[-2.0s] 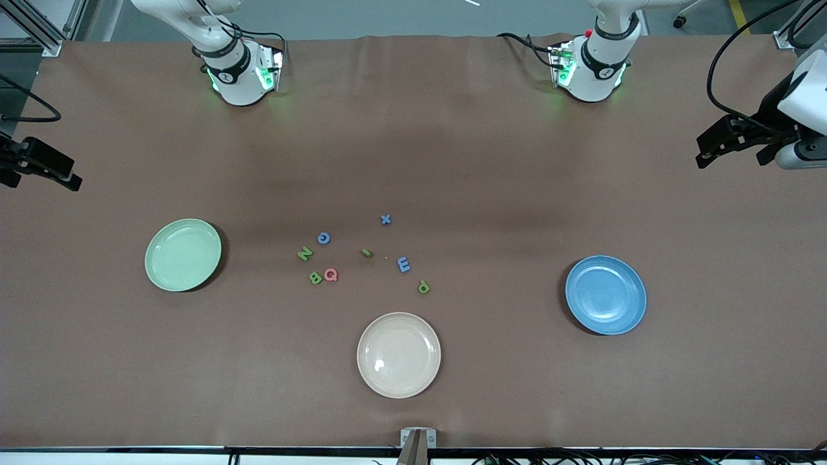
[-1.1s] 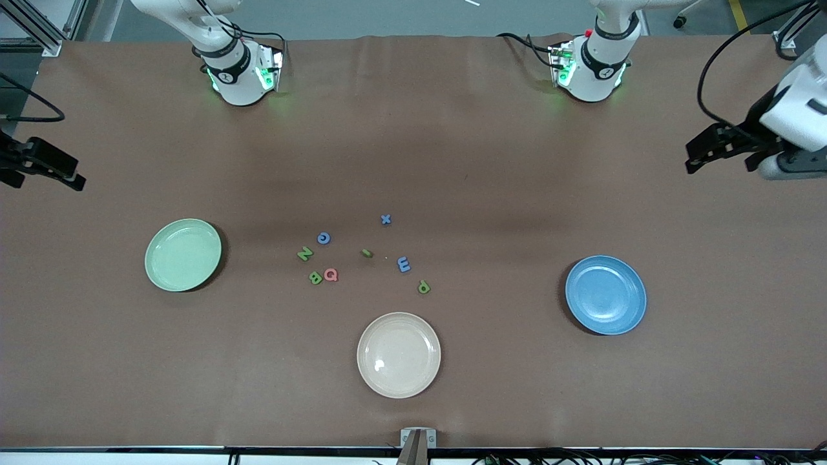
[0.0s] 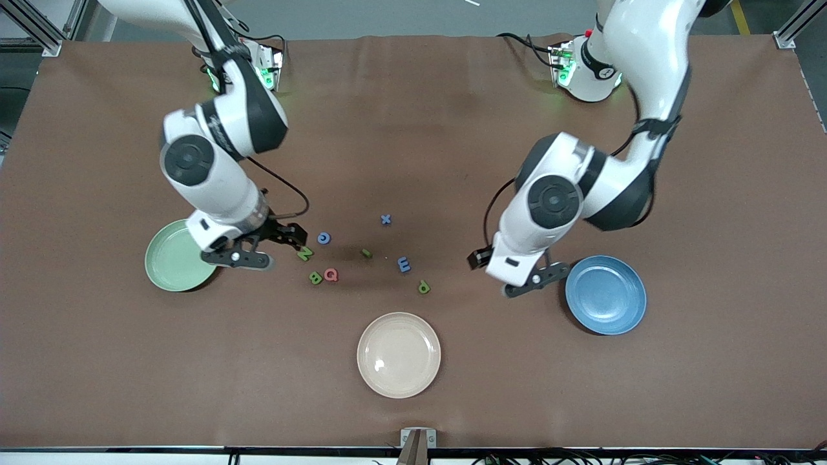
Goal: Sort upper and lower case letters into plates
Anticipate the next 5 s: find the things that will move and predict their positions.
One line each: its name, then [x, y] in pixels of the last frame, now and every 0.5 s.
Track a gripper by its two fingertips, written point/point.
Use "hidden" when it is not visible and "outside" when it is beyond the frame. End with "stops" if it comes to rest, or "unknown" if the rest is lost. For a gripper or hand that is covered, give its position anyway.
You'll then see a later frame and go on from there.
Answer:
green letter p: [424, 287] hidden hidden hidden hidden hidden hidden hidden hidden hidden [600, 289]
robot's left gripper: [481, 263]/[518, 249] [439, 295]/[467, 276] [418, 295]/[438, 274] [416, 296]/[432, 277] [416, 300]/[431, 282] [418, 301]/[431, 285] [418, 300]/[429, 288] [419, 299]/[425, 291] [446, 295]/[452, 286] [541, 294]/[549, 285] [600, 297]/[608, 288]
robot's right gripper: [258, 242]/[297, 246] [297, 261]/[332, 267] [304, 266]/[336, 274] [316, 268]/[344, 277] [317, 272]/[344, 283] [322, 274]/[343, 283] [321, 270]/[342, 279] [322, 269]/[342, 278] stops

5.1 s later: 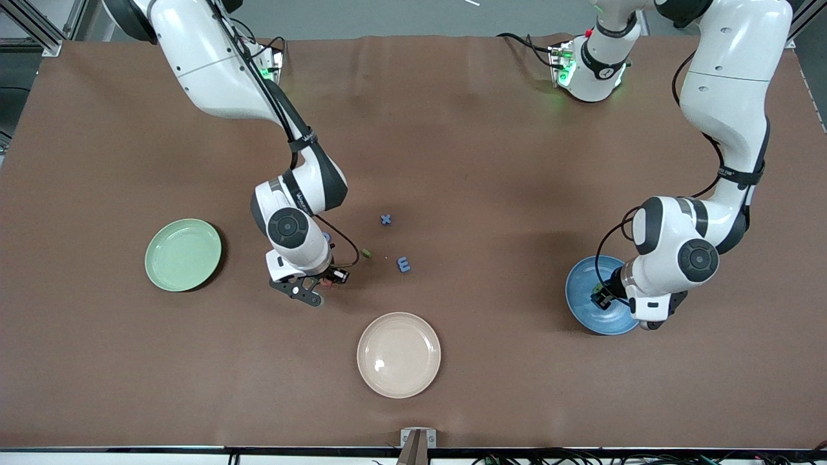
red letter Q: [326, 280] [249, 270] [184, 252] [176, 244] [178, 243] [180, 242] hidden hidden [180, 242] stops
robot's left gripper: [595, 298]/[607, 286] [545, 292]/[572, 271] [458, 276]/[484, 258] [409, 278]/[430, 262] [394, 267]/[412, 253] [398, 268]/[412, 257] [395, 271]/[409, 261] [395, 274]/[406, 266] [406, 265]/[415, 259] [453, 278]/[461, 270] [561, 289]/[570, 281]
robot's right gripper: [324, 274]/[335, 279] [246, 264]/[260, 267] [176, 248]/[190, 247] [170, 241]/[182, 239] [171, 239]/[182, 238] [166, 238]/[189, 235] [184, 239]/[219, 238] [265, 238]/[297, 248] [287, 251]/[313, 267] [294, 248]/[315, 261] [299, 249]/[313, 258]

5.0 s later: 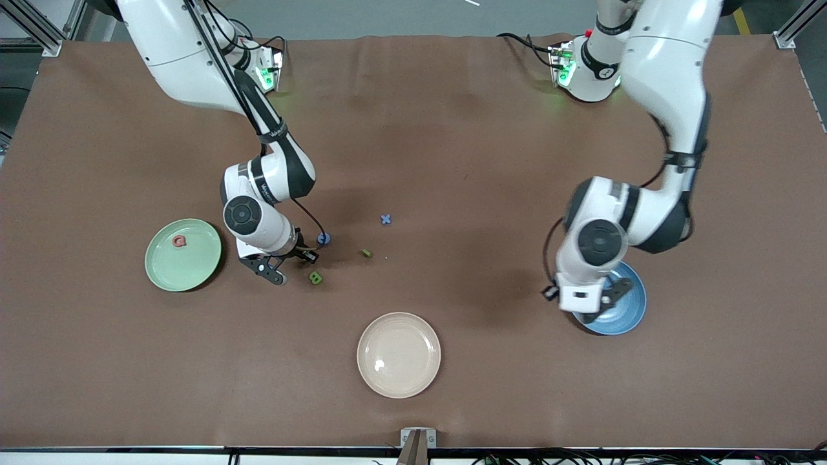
green letter N: [305, 253] [305, 253] hidden hidden hidden [202, 242] [202, 242] hidden hidden hidden [203, 242]
robot's left gripper: [554, 289]/[564, 282] [594, 287]/[604, 279] [565, 289]/[591, 267] [474, 256]/[504, 239] [407, 232]/[435, 220] [385, 227]/[408, 220] [379, 221]/[401, 215] [378, 223]/[398, 218] [382, 221]/[391, 218] [407, 233]/[416, 230] [466, 256]/[475, 251]
robot's right gripper: [298, 249]/[313, 258] [301, 250]/[311, 256] [262, 243]/[273, 247] [206, 236]/[217, 237] [190, 238]/[202, 238] [196, 242]/[207, 242] [187, 241]/[213, 241] [205, 240]/[238, 249] [263, 252]/[291, 270] [292, 267]/[317, 288] [300, 271]/[320, 289]

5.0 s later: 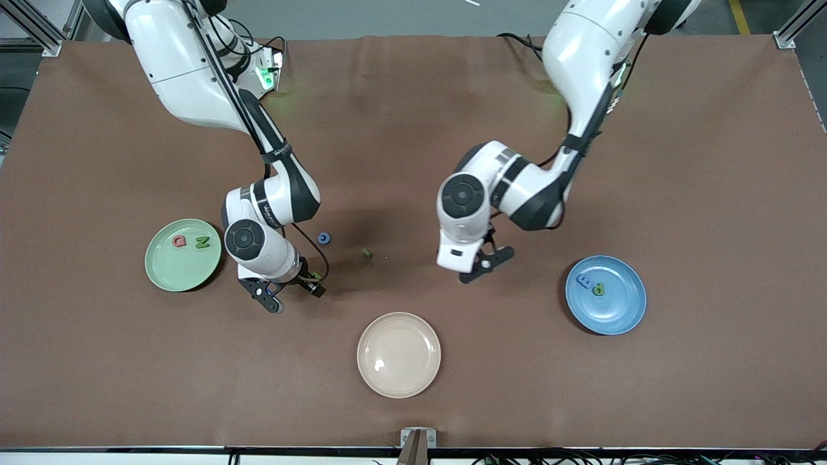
green letter B: [315, 278] [315, 278] [315, 278] hidden hidden hidden hidden [158, 263] [165, 266] [174, 267] [177, 267]
robot's left gripper: [462, 255]/[471, 249] [516, 273]/[524, 267] [543, 283]/[551, 276] [566, 289]/[575, 283] [591, 298]/[600, 292] [599, 307]/[610, 299] [558, 309]/[586, 289] [476, 281]/[504, 262] [418, 269]/[441, 251] [386, 267]/[406, 250] [370, 261]/[387, 246]
robot's right gripper: [299, 270]/[320, 289] [310, 270]/[325, 283] [313, 273]/[322, 281] [309, 271]/[319, 279] [251, 270]/[263, 275] [193, 269]/[206, 271] [163, 264]/[176, 264] [152, 261]/[165, 260] [159, 266]/[171, 265] [170, 266]/[184, 265] [167, 254]/[201, 253]

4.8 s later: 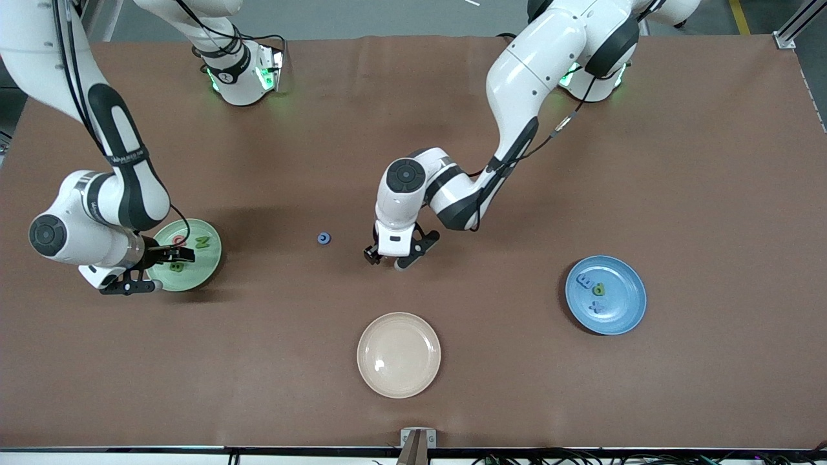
robot's left gripper: [376, 261]/[393, 247] [367, 264]/[382, 251] [363, 261]/[376, 250] [361, 259]/[372, 250] [362, 259]/[370, 252] [366, 259]/[368, 257] [403, 290]/[405, 287] [484, 306]/[486, 303] [578, 305]/[581, 302] [629, 302]/[633, 299] [627, 306]/[647, 293]
robot's right gripper: [164, 261]/[192, 259] [206, 240]/[241, 245] [278, 228]/[309, 240] [302, 227]/[330, 241] [307, 232]/[330, 243] [313, 233]/[331, 242] [317, 235]/[329, 241] [318, 237]/[328, 241] [275, 237]/[286, 241] [204, 245]/[216, 247] [180, 257]/[192, 257]

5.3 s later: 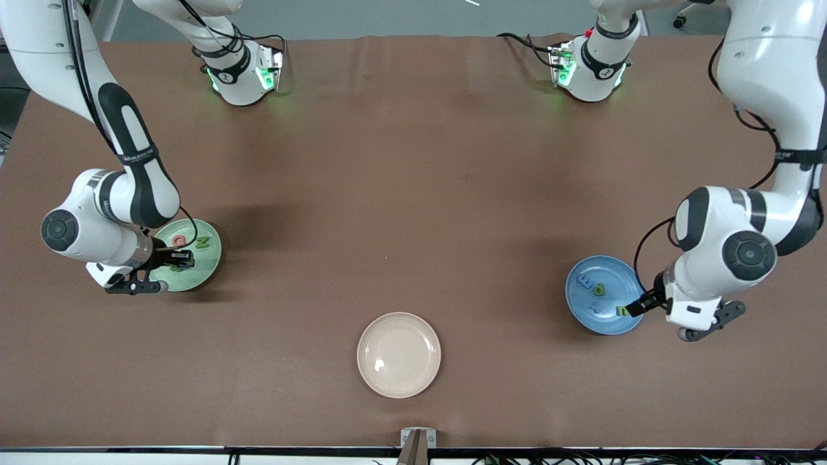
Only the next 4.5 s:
robot's left gripper: [635, 309]/[666, 289] [688, 284]/[733, 268] [715, 217]/[770, 207] [715, 159]/[773, 152] [703, 156]/[760, 150] [698, 155]/[753, 150] [695, 156]/[750, 151] stops
robot's right gripper: [180, 264]/[192, 264] [184, 270]/[196, 270] [168, 265]/[197, 263] [114, 217]/[153, 216] [40, 158]/[90, 156] [18, 149]/[73, 147] [26, 171]/[81, 169] stops

